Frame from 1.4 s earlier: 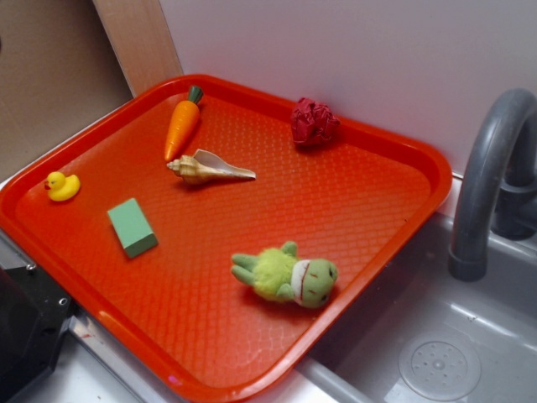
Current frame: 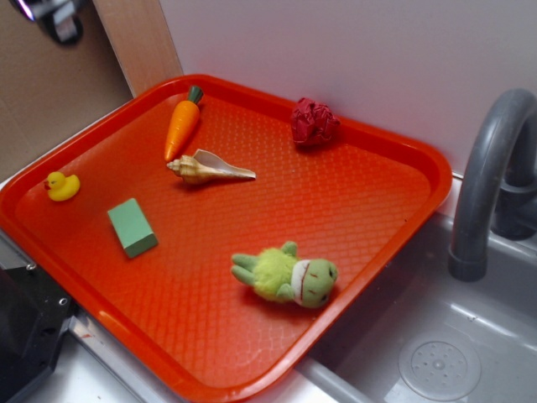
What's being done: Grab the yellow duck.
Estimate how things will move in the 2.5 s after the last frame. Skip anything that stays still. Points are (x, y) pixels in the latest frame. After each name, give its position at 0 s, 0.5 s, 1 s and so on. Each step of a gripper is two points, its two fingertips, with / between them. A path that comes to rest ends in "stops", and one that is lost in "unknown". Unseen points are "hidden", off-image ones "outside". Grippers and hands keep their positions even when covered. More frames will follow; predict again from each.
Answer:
yellow rubber duck: (63, 186) (63, 186) (63, 186) (66, 161) (69, 136) (72, 111)
robot's right gripper: (37, 17)/(66, 36) (50, 89)/(71, 113) (44, 121)/(61, 150) (37, 161)/(51, 193) (50, 181)/(63, 205) (52, 122)/(67, 145)

